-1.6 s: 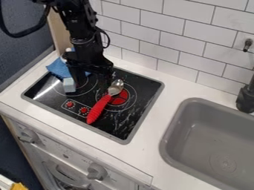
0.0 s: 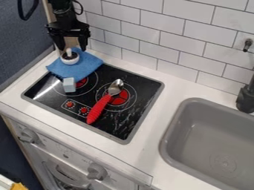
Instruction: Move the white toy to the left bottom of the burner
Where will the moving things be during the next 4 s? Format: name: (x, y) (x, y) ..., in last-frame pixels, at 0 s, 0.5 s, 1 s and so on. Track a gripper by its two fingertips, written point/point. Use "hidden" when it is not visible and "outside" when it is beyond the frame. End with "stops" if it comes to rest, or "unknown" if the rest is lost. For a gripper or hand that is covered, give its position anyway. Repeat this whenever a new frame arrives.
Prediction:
white toy mushroom: (70, 57) (70, 58) (71, 58) (73, 57) (84, 63) (104, 94) (113, 111) (119, 121) (123, 127)
blue cloth: (75, 65) (75, 65) (75, 65) (78, 68) (79, 70) stops
black robot gripper: (62, 50)/(84, 50) (65, 54)/(80, 54) (67, 58)/(76, 58) (70, 57)/(76, 57) (82, 63)/(88, 62) (101, 95)/(108, 94) (106, 109)/(119, 110) (107, 115)/(126, 120) (108, 118)/(130, 126)

